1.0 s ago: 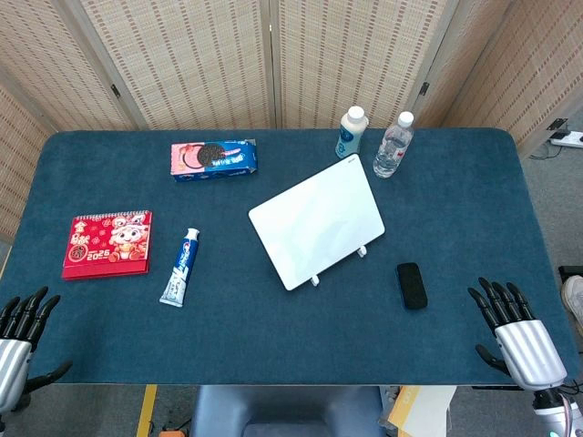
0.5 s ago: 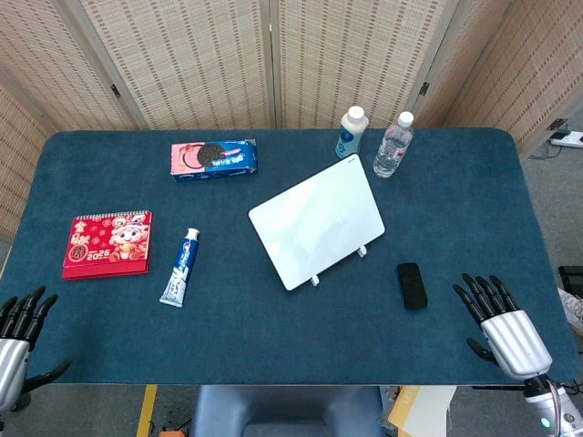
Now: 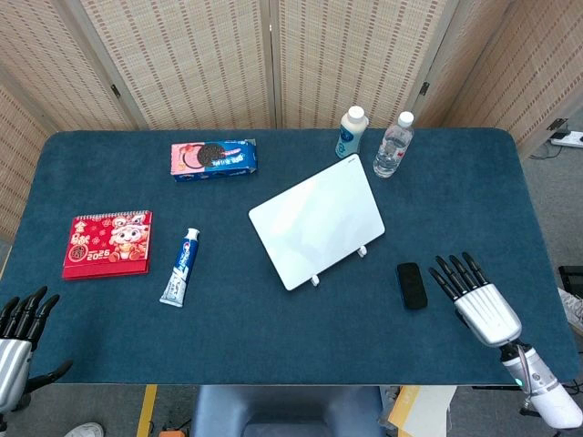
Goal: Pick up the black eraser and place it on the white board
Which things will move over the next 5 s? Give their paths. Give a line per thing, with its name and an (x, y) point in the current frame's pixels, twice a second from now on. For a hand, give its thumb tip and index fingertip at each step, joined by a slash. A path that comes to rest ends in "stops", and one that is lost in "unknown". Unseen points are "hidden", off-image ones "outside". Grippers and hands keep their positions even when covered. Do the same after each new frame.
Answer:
black eraser: (412, 286) (412, 286) (412, 286) (410, 285) (405, 283) (404, 284) (403, 284) (401, 284) (401, 283) (402, 280) (383, 252)
right robot hand: (455, 310)/(430, 269) (434, 297)/(414, 269) (423, 297)/(405, 270) (408, 297)/(392, 271) (387, 299)/(359, 272) (394, 293)/(369, 263) (402, 286)/(385, 262) (389, 291)/(370, 260) (389, 290)/(370, 260) (392, 288)/(374, 257) (373, 256)/(368, 220)

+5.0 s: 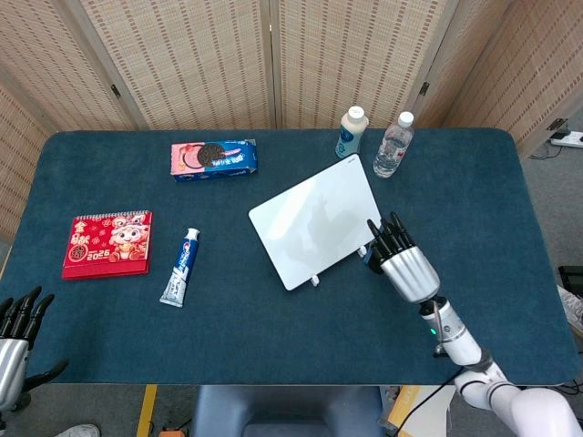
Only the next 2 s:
black eraser: (383, 252) (343, 234) (341, 229) stops
left robot hand: (67, 361)/(53, 295) (64, 364)/(48, 297) (58, 363)/(39, 297) (53, 361)/(29, 296) (57, 361)/(36, 297)
right robot hand: (373, 256)/(368, 220) (332, 241)/(330, 205) (332, 235)/(327, 201) (361, 250)/(351, 217) (446, 301)/(445, 249)

